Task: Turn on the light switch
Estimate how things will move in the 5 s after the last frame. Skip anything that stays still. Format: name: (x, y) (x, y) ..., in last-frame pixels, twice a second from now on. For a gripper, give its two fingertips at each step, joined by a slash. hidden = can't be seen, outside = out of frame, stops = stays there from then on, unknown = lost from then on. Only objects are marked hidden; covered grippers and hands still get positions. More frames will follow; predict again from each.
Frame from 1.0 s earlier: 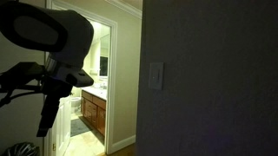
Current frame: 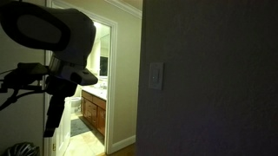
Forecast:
gripper: (49, 135)/(52, 118) (82, 126)/(79, 113) (101, 114)/(95, 104) (103, 113)/(96, 103) (125, 104)/(114, 97) (142, 95)/(135, 93) (150, 81)/(149, 81) (153, 76)/(152, 76) (155, 75)/(154, 75) (157, 74)/(157, 74) (159, 75)/(158, 75)

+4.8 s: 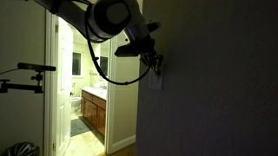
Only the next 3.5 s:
gripper: (159, 75)/(158, 75) (159, 75)/(158, 75) (159, 75)/(158, 75) (159, 75)/(158, 75) (159, 75)/(158, 74) (153, 80)/(150, 79) (136, 92)/(126, 89) (117, 110)/(107, 103)

